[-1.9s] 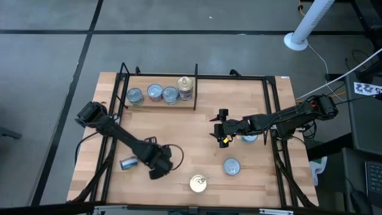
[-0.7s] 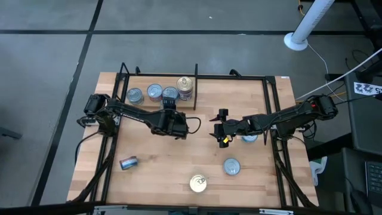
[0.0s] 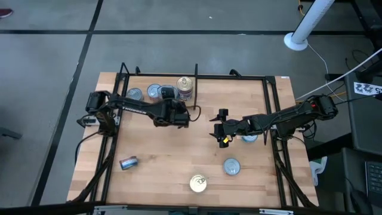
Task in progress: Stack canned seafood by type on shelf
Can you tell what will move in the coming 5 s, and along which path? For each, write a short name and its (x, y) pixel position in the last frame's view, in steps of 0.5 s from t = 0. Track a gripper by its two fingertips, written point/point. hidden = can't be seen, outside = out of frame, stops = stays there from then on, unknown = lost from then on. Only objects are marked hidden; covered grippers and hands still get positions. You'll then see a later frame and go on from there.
robot's left gripper: (171, 91)/(171, 96) (170, 87)/(170, 92) (172, 88)/(174, 93) (173, 89)/(174, 94) (173, 89)/(174, 94) (173, 88)/(174, 96) (175, 90)/(175, 98) (178, 90)/(178, 98) (181, 99)/(182, 108) (185, 116)/(188, 125) (187, 154)/(192, 161)
robot's right gripper: (210, 133)/(210, 121) (210, 133)/(210, 121) (210, 133)/(210, 121) (210, 133)/(210, 121) (210, 133)/(210, 121) (210, 133)/(210, 121) (210, 133)/(210, 121) (210, 133)/(210, 121) (210, 133)/(210, 121) (210, 133)/(210, 121) (211, 143)/(209, 131)

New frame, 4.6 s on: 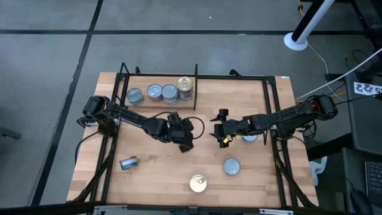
gold-lid can with blue and pink label: (198, 183) (198, 183) (198, 183) (198, 183) (198, 183) (200, 183) (201, 184) (201, 183) (202, 180) (204, 175) (204, 165)
robot's left gripper: (186, 124)/(190, 132) (187, 160)/(192, 166) (185, 177)/(192, 181) (188, 178)/(194, 181) (188, 177)/(192, 180) (190, 177)/(193, 179) (191, 176)/(194, 179) (193, 177)/(194, 177) (193, 176)/(194, 177) (197, 169)/(197, 169) (199, 158)/(199, 158)
robot's right gripper: (210, 133)/(210, 121) (212, 146)/(209, 134) (213, 158)/(207, 146) (212, 157)/(207, 146) (212, 157)/(207, 146) (212, 157)/(207, 146) (212, 157)/(207, 146) (212, 157)/(207, 146) (212, 157)/(207, 146) (213, 157)/(207, 146) (218, 153)/(211, 144)

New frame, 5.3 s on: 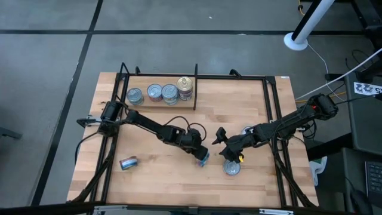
gold-lid can with blue and pink label: (202, 158) (201, 160) (202, 160) (202, 160) (202, 160) (202, 160) (201, 159) (201, 160) (199, 157) (196, 146) (190, 129)
robot's left gripper: (200, 152)/(200, 152) (201, 148)/(201, 148) (197, 139)/(197, 139) (198, 153)/(200, 156) (197, 152)/(201, 157) (197, 152)/(201, 157) (197, 152)/(200, 157) (196, 152)/(199, 157) (196, 150)/(199, 155) (193, 139)/(196, 146) (190, 126)/(193, 134)
robot's right gripper: (219, 153)/(212, 144) (218, 157)/(210, 148) (218, 157)/(210, 148) (216, 157)/(209, 148) (212, 163)/(204, 154) (209, 162)/(201, 154) (206, 159)/(198, 150) (205, 158)/(200, 153) (204, 155)/(199, 149) (200, 144)/(196, 138) (196, 130)/(194, 124)

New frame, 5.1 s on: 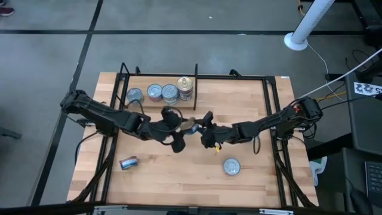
gold-lid can with blue and pink label: (189, 126) (187, 100) (187, 85) (187, 84) (187, 84) (186, 83) stops
robot's left gripper: (189, 121)/(192, 129) (183, 101)/(188, 109) (180, 83)/(186, 90) (180, 79)/(186, 85) (184, 77)/(190, 83) (183, 76)/(189, 83) (180, 76)/(185, 82) stops
robot's right gripper: (196, 127)/(194, 121) (194, 101)/(195, 95) (193, 87)/(194, 80) (193, 85)/(193, 78) (191, 84)/(191, 77) (188, 82)/(188, 75) (188, 83)/(188, 76) stops

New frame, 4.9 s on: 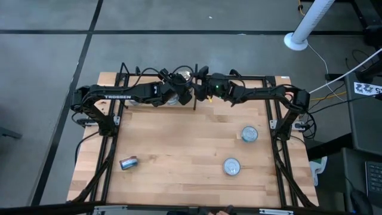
robot's left gripper: (180, 76)/(186, 82) (180, 76)/(186, 82) (180, 76)/(186, 82) (180, 76)/(186, 82) (183, 77)/(188, 84) (179, 97)/(183, 105) (164, 134)/(167, 142) (160, 135)/(165, 143) (145, 151)/(149, 161) (130, 159)/(133, 170) (126, 159)/(129, 170)
robot's right gripper: (190, 84)/(190, 75) (190, 85)/(190, 76) (191, 86)/(190, 77) (193, 87)/(191, 77) (196, 82)/(194, 72) (201, 82)/(200, 72) (202, 101)/(200, 91) (201, 111)/(198, 101) (208, 115)/(204, 105) stops

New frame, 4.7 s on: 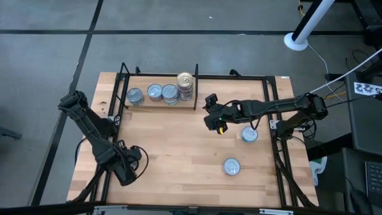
can with blue label: hidden hidden hidden hidden hidden (170, 136) (187, 102) (182, 76) (185, 76) stops
robot's left gripper: (127, 159)/(130, 170) (125, 158)/(128, 169) (125, 158)/(129, 168) (127, 159)/(130, 168) (135, 158)/(138, 164) (171, 140)/(173, 147) (185, 97)/(187, 105) (179, 75)/(181, 82) (183, 74)/(184, 82) stops
robot's right gripper: (207, 118)/(203, 108) (207, 118)/(203, 108) (207, 118)/(203, 108) (207, 118)/(203, 109) (212, 112)/(209, 102) (221, 92)/(221, 80) (223, 88)/(223, 77) (218, 86)/(218, 75) (211, 85)/(212, 74) stops

